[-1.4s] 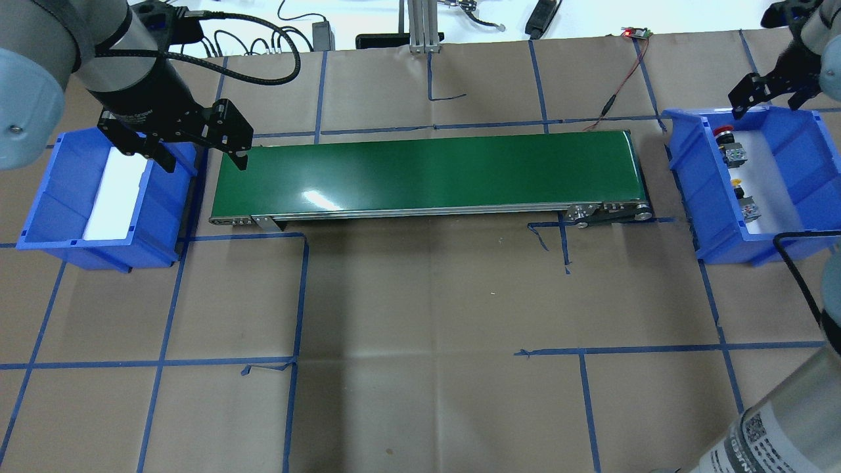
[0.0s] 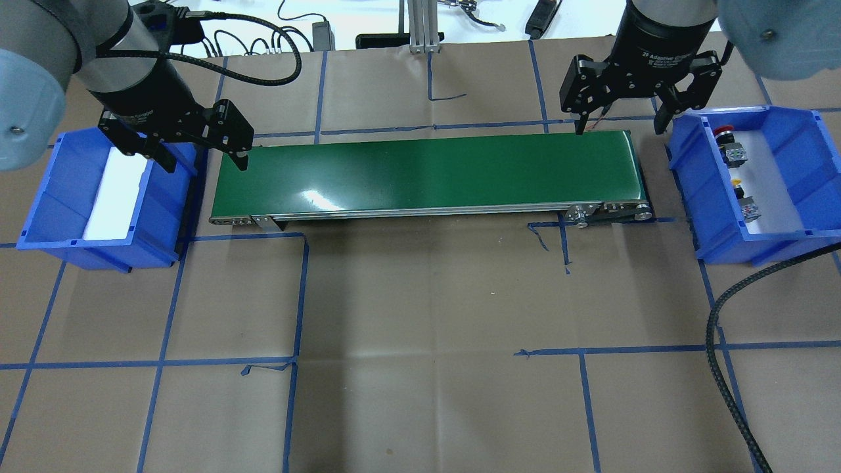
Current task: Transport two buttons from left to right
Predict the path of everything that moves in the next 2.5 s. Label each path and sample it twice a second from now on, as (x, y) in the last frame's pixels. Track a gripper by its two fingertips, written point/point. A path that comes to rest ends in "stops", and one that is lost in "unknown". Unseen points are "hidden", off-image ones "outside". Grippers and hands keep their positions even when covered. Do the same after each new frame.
robot's right gripper: (580, 131)/(652, 131) (563, 164)/(635, 163) stops

